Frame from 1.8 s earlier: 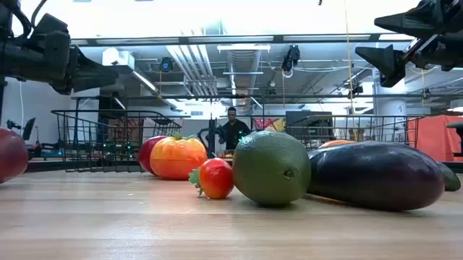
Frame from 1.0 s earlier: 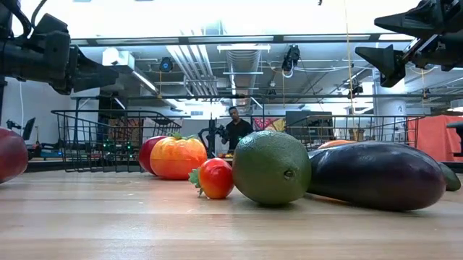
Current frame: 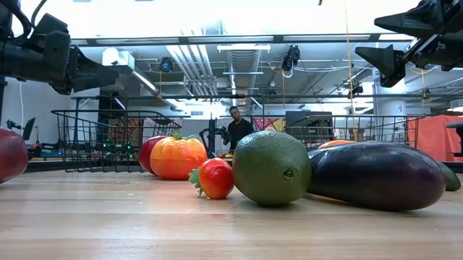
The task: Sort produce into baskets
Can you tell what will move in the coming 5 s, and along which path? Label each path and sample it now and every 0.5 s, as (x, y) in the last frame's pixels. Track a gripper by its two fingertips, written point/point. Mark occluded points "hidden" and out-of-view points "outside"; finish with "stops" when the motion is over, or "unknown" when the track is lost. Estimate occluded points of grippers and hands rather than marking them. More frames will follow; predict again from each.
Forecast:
robot's left gripper: (115, 80)/(117, 75) (115, 80)/(117, 75) (115, 80)/(117, 75) (117, 73)/(118, 60) (118, 61)/(114, 38) (118, 69)/(117, 48) (119, 69)/(115, 46) (131, 30)/(123, 4) (159, 47)/(152, 32) (178, 84)/(174, 80) (192, 107)/(189, 112)
robot's right gripper: (371, 35)/(354, 60) (371, 35)/(354, 60) (371, 35)/(354, 60) (371, 43)/(354, 70) (363, 47)/(351, 75) (343, 47)/(339, 72) (334, 40)/(333, 63) (331, 33)/(331, 56) (328, 43)/(328, 65) (328, 52)/(327, 74) (335, 47)/(329, 73)

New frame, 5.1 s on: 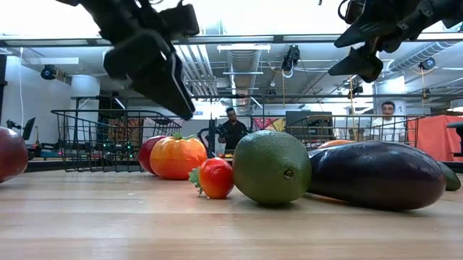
orange ribbed tomato: (179, 157) (179, 157) (179, 157) (180, 157) (183, 150) (195, 119) (175, 60) (139, 92) (132, 118) (133, 132) (131, 139)
robot's left gripper: (192, 113)/(188, 121) (191, 128)/(186, 134) (190, 136)/(185, 144) (190, 151)/(184, 163) (190, 150)/(187, 160) (206, 116)/(203, 118) (181, 39)/(182, 42) (137, 93)/(147, 96) (134, 113)/(142, 119) (137, 129)/(143, 136) (135, 134)/(139, 141)

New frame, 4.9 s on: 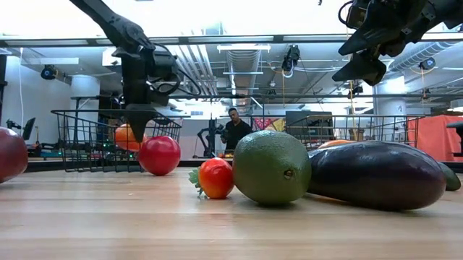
orange ribbed tomato: (131, 138) (134, 144) (136, 149) (137, 152) (138, 153) stops
robot's left gripper: (134, 133)/(138, 140) (143, 135)/(146, 141) (144, 143)/(147, 149) (143, 145)/(148, 151) (138, 132)/(143, 138) (158, 67)/(167, 55) (149, 7)/outside (130, 16)/outside (145, 27)/outside (140, 33)/(138, 3) (129, 32)/(122, 2)
robot's right gripper: (339, 54)/(333, 79) (339, 54)/(333, 79) (339, 54)/(333, 79) (339, 54)/(333, 79) (339, 54)/(333, 79) (339, 55)/(333, 79) (338, 54)/(333, 79) (338, 55)/(333, 79) (325, 36)/(321, 64) (311, 63)/(313, 89) (364, 92)/(349, 100)

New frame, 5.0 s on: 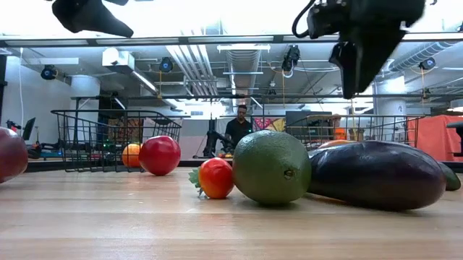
yellow-orange fruit: (340, 160) (340, 160) (340, 160) (340, 160) (340, 160) (340, 160) (338, 159) (294, 109) (300, 84) (322, 104) (340, 127)
robot's left gripper: (129, 32)/(122, 2) (121, 36)/(111, 10) (127, 30)/(120, 15) (129, 17)/(131, 6) (129, 17)/(132, 6) (129, 17)/(132, 6) (129, 17)/(132, 6) (130, 18)/(133, 7) (130, 17)/(134, 4) stops
robot's right gripper: (364, 92)/(349, 100) (350, 109)/(334, 107) (352, 117)/(339, 113) (349, 131)/(339, 125) (343, 136)/(333, 129) (347, 161)/(334, 149) (342, 161)/(332, 151) (297, 107)/(294, 106) (283, 73)/(294, 71) (324, 106)/(338, 101) (335, 129)/(349, 125)

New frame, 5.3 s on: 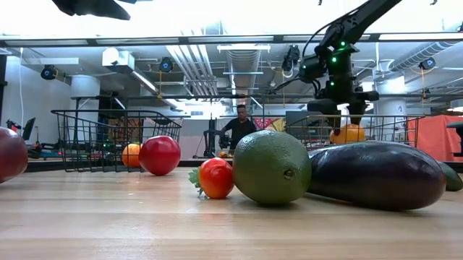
robot's left gripper: (131, 16)/(135, 0) (131, 16)/(135, 0) (131, 16)/(135, 0) (131, 16)/(135, 0) (131, 18)/(133, 0) (134, 25)/(139, 8) (137, 34)/(139, 27) (134, 25)/(136, 16) (125, 7)/outside stops
robot's right gripper: (338, 135)/(354, 131) (337, 141)/(354, 140) (336, 150)/(353, 150) (334, 150)/(353, 151) (329, 145)/(349, 147) (314, 114)/(332, 118) (295, 72)/(308, 79) (234, 63)/(239, 70) (193, 105)/(196, 100) (172, 129)/(173, 117) (183, 150)/(175, 130)

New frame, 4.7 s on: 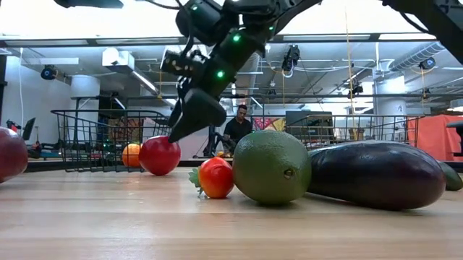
red apple: (159, 155) (159, 155) (161, 155) (162, 155) (163, 149) (180, 105) (180, 43) (191, 29) (204, 6) hidden hidden
robot's left gripper: (122, 5)/outside (122, 6)/outside (122, 6)/outside (122, 6)/outside (122, 6)/outside (121, 12)/outside (122, 19)/(119, 8) (131, 6)/outside outside outside outside
robot's right gripper: (171, 140)/(169, 125) (183, 148)/(171, 127) (177, 146)/(162, 124) (176, 168)/(161, 145) (173, 166)/(162, 147) (190, 108)/(189, 107) (176, 57)/(186, 52) (184, 46)/(198, 35) (203, 23)/outside outside outside

